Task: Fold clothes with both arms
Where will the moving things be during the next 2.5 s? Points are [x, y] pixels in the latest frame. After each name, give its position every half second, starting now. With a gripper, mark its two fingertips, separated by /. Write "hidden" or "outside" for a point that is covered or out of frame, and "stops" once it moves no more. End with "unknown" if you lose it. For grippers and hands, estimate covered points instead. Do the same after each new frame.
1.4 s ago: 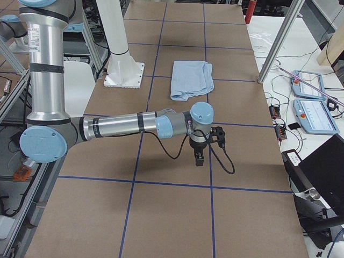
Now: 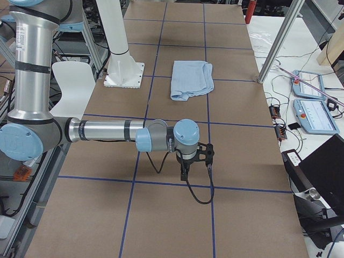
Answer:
robot's right gripper: [186, 158]/[185, 176] [182, 160]/[179, 179] [180, 156]/[176, 174] stops

